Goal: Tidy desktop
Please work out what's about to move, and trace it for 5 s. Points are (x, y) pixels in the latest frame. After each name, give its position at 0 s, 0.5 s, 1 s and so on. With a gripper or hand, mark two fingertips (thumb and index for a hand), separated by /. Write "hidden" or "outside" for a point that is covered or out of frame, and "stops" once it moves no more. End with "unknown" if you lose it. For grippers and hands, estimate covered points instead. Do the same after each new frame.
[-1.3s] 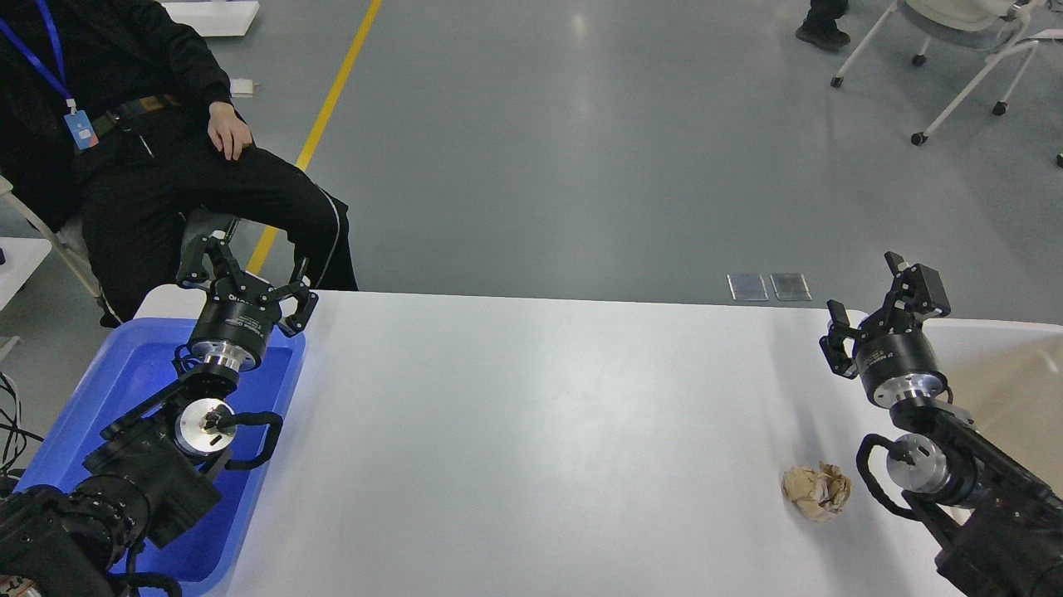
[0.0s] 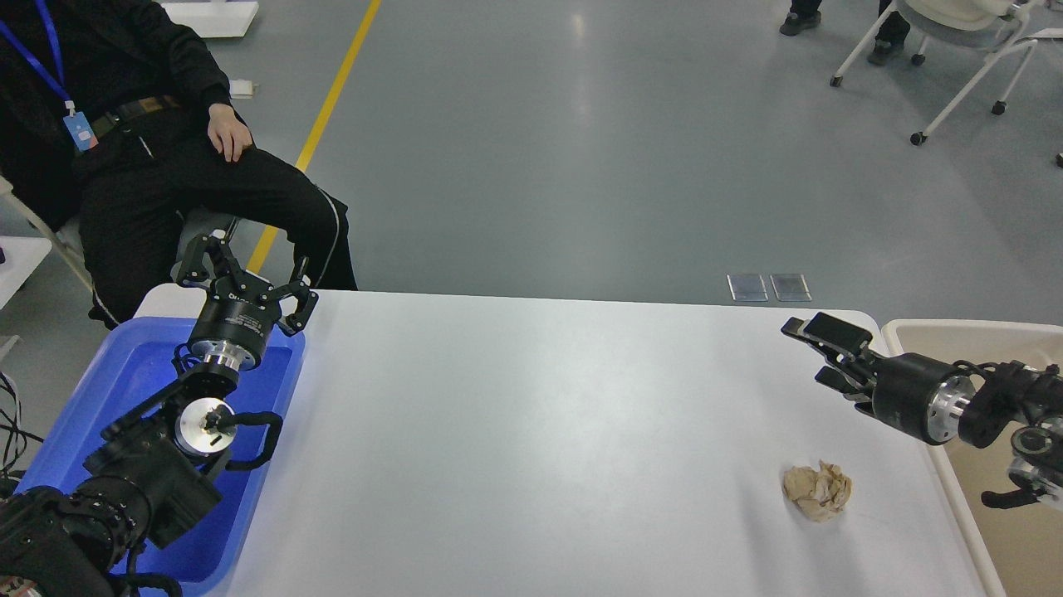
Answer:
crumpled brown paper ball: (817, 491) (817, 491) (817, 491) (817, 491) (818, 489) (826, 468) (876, 402) (932, 345) (1009, 335) hidden (1061, 468)
human hand on the right: (216, 149)/(229, 161) (207, 150)/(219, 161) (198, 151)/(207, 162) stops
robot's right gripper: (789, 313)/(817, 356) (772, 414)/(826, 411) (771, 463)/(823, 447) (783, 480)/(833, 463) (802, 476)/(802, 476) (805, 466)/(805, 466) (849, 399)/(849, 399) (897, 325)/(897, 325) (998, 310)/(998, 310) outside outside

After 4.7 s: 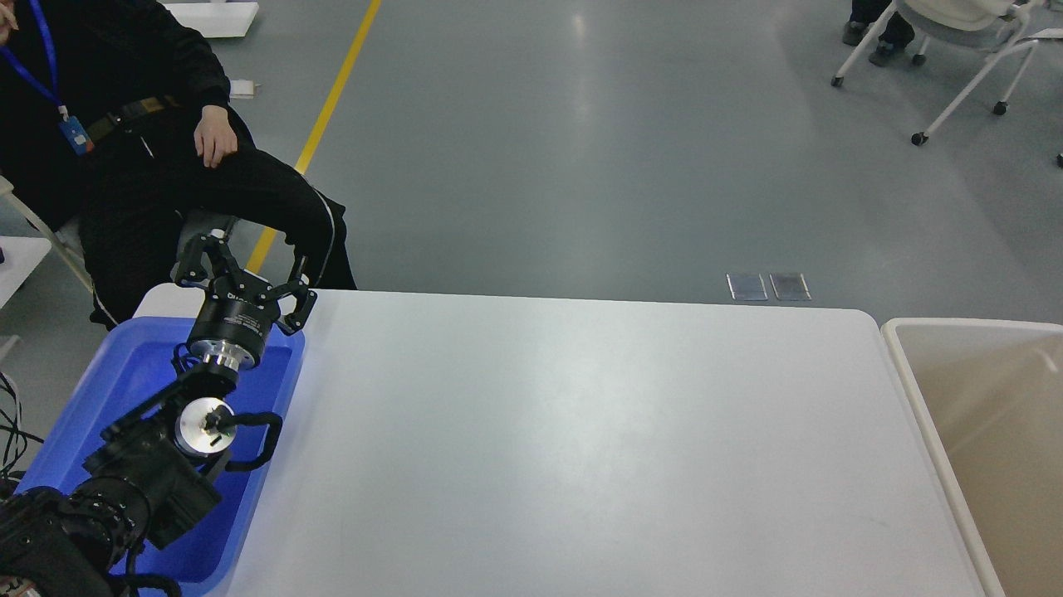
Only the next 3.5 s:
crumpled brown paper ball: hidden (1061, 468) (1057, 475) (972, 504) hidden hidden hidden hidden
robot's right gripper: outside outside outside outside outside outside outside/(1035, 325) (991, 247)/(918, 289)

